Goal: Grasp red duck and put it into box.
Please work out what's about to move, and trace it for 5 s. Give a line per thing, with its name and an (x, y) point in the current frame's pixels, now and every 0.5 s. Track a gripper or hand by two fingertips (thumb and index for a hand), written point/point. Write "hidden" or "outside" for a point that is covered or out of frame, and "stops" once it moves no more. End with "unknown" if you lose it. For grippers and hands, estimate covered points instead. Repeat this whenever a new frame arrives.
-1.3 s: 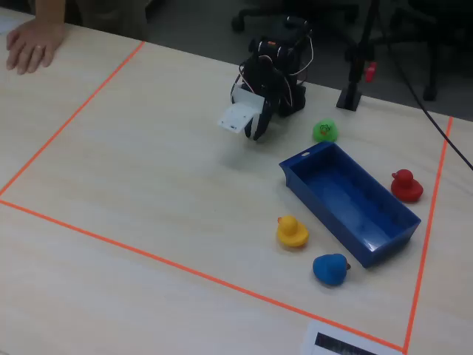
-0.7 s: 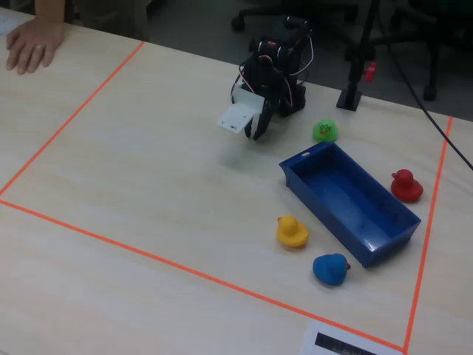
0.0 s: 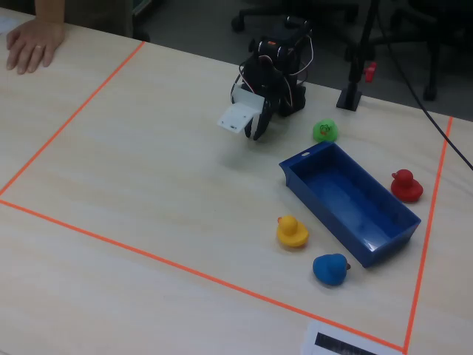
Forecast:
human hand: (9, 49)/(10, 69) (9, 49)/(10, 69) (9, 49)/(10, 69) (9, 49)/(10, 69) (14, 16)/(23, 35) outside outside outside outside outside outside
gripper: (251, 138)/(253, 139) (251, 138)/(253, 139) (251, 138)/(253, 139) (251, 138)/(253, 139) (251, 138)/(252, 138) (285, 85)/(311, 87) (361, 142)/(397, 148) (397, 151)/(436, 152) (385, 168)/(421, 171) (384, 174)/(419, 177) (386, 175)/(420, 179)

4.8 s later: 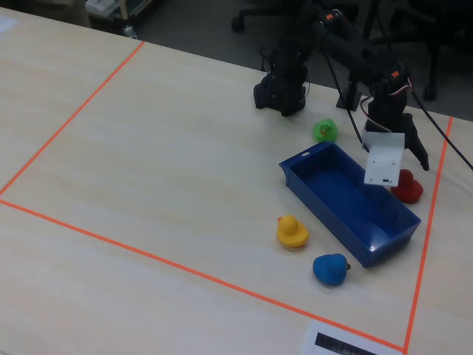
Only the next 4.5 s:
red rubber duck: (406, 186) (406, 186) (406, 186) (396, 170) (380, 142) (349, 170) (321, 176) (316, 176) stops
gripper: (387, 173)/(422, 176) (387, 177)/(421, 181) (391, 183)/(424, 187) (395, 185)/(401, 186) (386, 138)/(392, 137) (335, 177)/(339, 179) (339, 137)/(367, 140) (289, 141)/(289, 141) (269, 143)/(269, 143) (262, 142)/(264, 143)

